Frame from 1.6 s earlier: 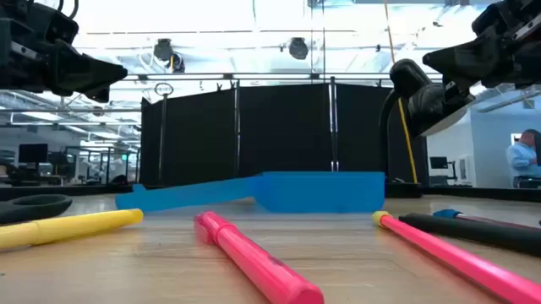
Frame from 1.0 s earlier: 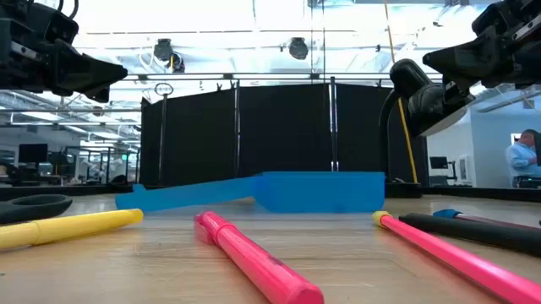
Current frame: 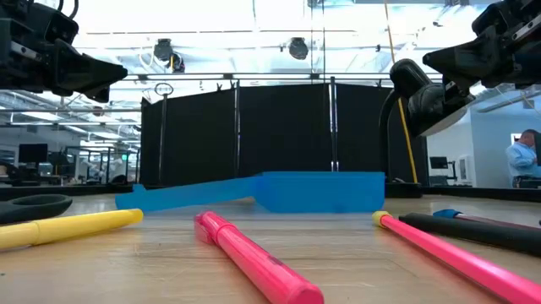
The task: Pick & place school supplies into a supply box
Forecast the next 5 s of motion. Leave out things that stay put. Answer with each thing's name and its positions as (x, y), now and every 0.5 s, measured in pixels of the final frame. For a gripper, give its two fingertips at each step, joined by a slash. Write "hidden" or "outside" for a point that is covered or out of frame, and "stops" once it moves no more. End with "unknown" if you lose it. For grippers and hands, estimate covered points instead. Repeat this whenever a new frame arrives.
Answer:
left gripper: (127, 71)/(123, 74) (127, 71)/(123, 74) (127, 71)/(123, 74) (127, 66)/(123, 67) (128, 60)/(123, 57) (127, 52)/(122, 46) (122, 40)/(117, 34) (117, 28)/(111, 21) (103, 45)/(91, 40) (77, 107)/(50, 107) (59, 150)/(31, 151)
right gripper: (423, 58)/(427, 61) (423, 58)/(427, 61) (423, 58)/(427, 61) (422, 58)/(427, 61) (422, 58)/(426, 60) (422, 56)/(426, 59) (422, 50)/(426, 52) (422, 43)/(427, 46) (423, 38)/(427, 41) (423, 35)/(428, 38) (423, 33)/(428, 36)

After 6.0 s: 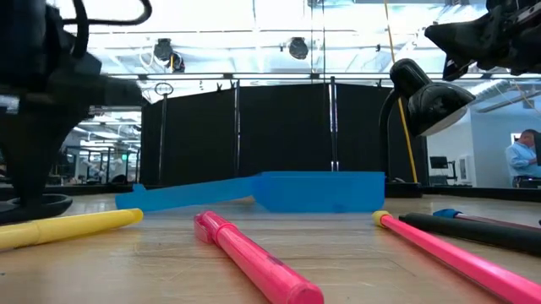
black scissors: (30, 209) (22, 209) (20, 208) (49, 157) (216, 65) (298, 106) (299, 149) (298, 167) stops
left gripper: (32, 211)/(23, 209) (22, 219)/(14, 216) (14, 218)/(6, 215) (55, 169)/(44, 167) (227, 68)/(210, 71) (299, 111)/(290, 114) (300, 153)/(291, 155) (299, 170)/(290, 172) (297, 171)/(289, 173) stops

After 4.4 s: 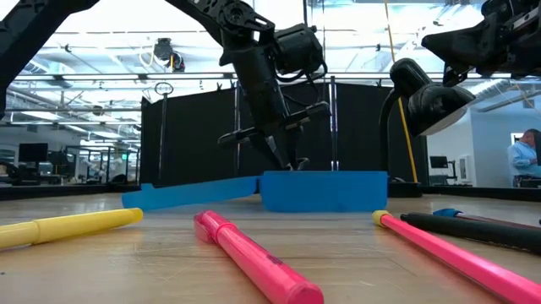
left gripper: (295, 173)/(287, 175) (296, 172)/(287, 174) (286, 175)/(277, 177) (292, 184)/(271, 186) (265, 138)/(245, 140) (216, 57)/(205, 56) outside (171, 59)/(163, 55) (143, 55)/(130, 49) (144, 80)/(117, 63) (145, 88)/(111, 69)
right gripper: (421, 40)/(425, 42) (421, 40)/(425, 42) (421, 40)/(425, 42) (421, 40)/(425, 42) (421, 40)/(425, 42) (421, 40)/(425, 43) (420, 43)/(424, 46) (420, 48)/(424, 51) (417, 57)/(421, 60) (408, 73)/(412, 76) (369, 20)/(375, 21)

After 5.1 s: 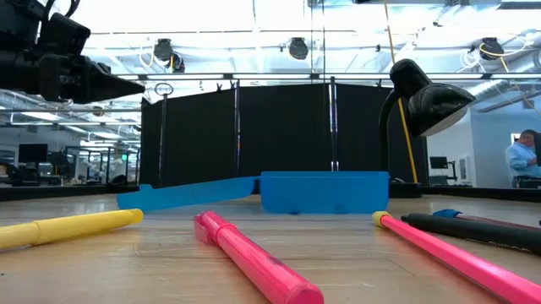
white eraser: hidden hidden hidden hidden hidden hidden hidden hidden hidden (325, 102) (316, 162)
left gripper: (145, 88)/(111, 69) (145, 83)/(136, 79) (146, 74)/(142, 73) (146, 61)/(143, 62) (146, 62)/(143, 63) (146, 63)/(143, 63) (146, 63)/(143, 63) (146, 63)/(143, 64) (147, 69)/(144, 70) (148, 77)/(145, 78) (148, 82)/(145, 83)
right gripper: (357, 0)/(363, 0) outside outside outside outside outside outside outside outside (318, 102)/(326, 105) (310, 163)/(320, 166)

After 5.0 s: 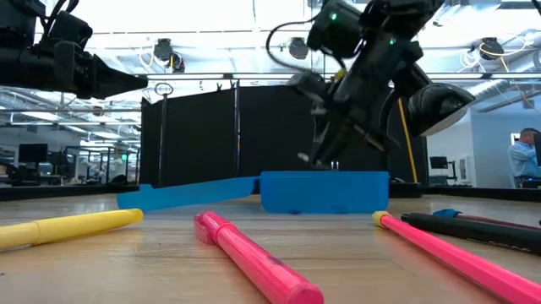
left gripper: (148, 82)/(145, 83) (148, 86)/(145, 87) (148, 88)/(145, 88) (148, 89)/(145, 90) (148, 92)/(145, 93) (147, 100)/(144, 101) (144, 108)/(140, 108) (131, 82)/(126, 82) (76, 12)/(68, 10) (51, 59)/(25, 63) (40, 158)/(16, 158)
right gripper: (310, 163)/(320, 166) (314, 184)/(325, 187) (330, 137)/(338, 143) (346, 90)/(350, 99) (361, 54)/(368, 60) (374, 65)/(406, 48) (394, 75)/(426, 60) (403, 70)/(427, 66) (407, 73)/(427, 69) (406, 65)/(426, 63) (405, 60)/(424, 57)

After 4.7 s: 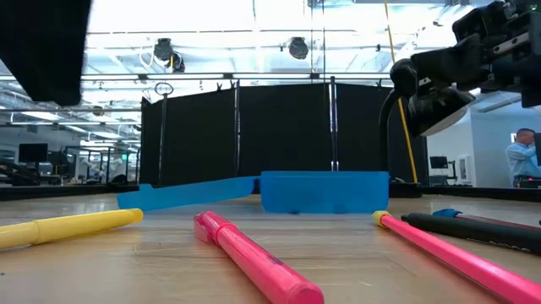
yellow highlighter: (59, 229) (59, 229) (62, 228) (74, 171) (89, 86) hidden (216, 61) (278, 118) (302, 155) (295, 171) hidden
left gripper: (72, 104)/(41, 101) (19, 194)/(0, 196) (7, 213)/(0, 215) (40, 169)/(34, 170) (100, 87)/(85, 86) outside (224, 54)/(218, 57) (285, 114)/(277, 119) (306, 155)/(298, 158) (299, 173)/(291, 175) (302, 173)/(291, 175)
right gripper: (405, 60)/(424, 57) (405, 60)/(424, 57) (405, 63)/(425, 61) (406, 65)/(426, 63) (406, 65)/(426, 62) (405, 62)/(425, 60) (399, 66)/(421, 63) (394, 68)/(417, 64) stops

